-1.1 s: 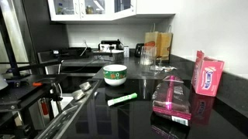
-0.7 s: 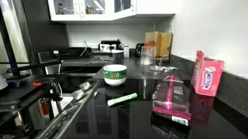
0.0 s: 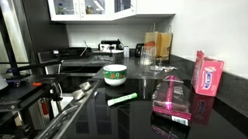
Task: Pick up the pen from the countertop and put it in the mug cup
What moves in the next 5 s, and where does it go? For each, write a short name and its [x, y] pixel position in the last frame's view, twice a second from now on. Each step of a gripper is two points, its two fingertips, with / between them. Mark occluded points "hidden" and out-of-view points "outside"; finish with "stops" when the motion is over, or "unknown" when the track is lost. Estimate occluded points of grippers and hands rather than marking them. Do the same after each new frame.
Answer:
green and white marker pen: [122, 99] [122, 99] [122, 99] [123, 100] [123, 100] [124, 100] [128, 94] [131, 76] [121, 64] [112, 52] [111, 54]
gripper: outside [123, 52]/[112, 48] [128, 84]/[118, 76] [134, 97]/[120, 88] [131, 102]/[122, 95] [128, 101]/[126, 99] [134, 96]/[132, 94] [136, 73]/[133, 72] [125, 56]/[121, 54] [115, 50]/[111, 49] [109, 51]/[105, 50]

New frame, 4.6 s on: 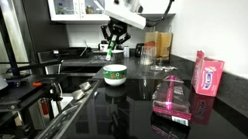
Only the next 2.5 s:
green and white marker pen: [110, 51] [111, 55] [112, 60] [114, 67] [117, 72] [117, 72]
gripper: [113, 50]/[109, 49] [109, 51]/[105, 50] [114, 53]/[111, 52] [115, 62]/[112, 61] [123, 61]/[112, 56] [126, 54]/[111, 48]

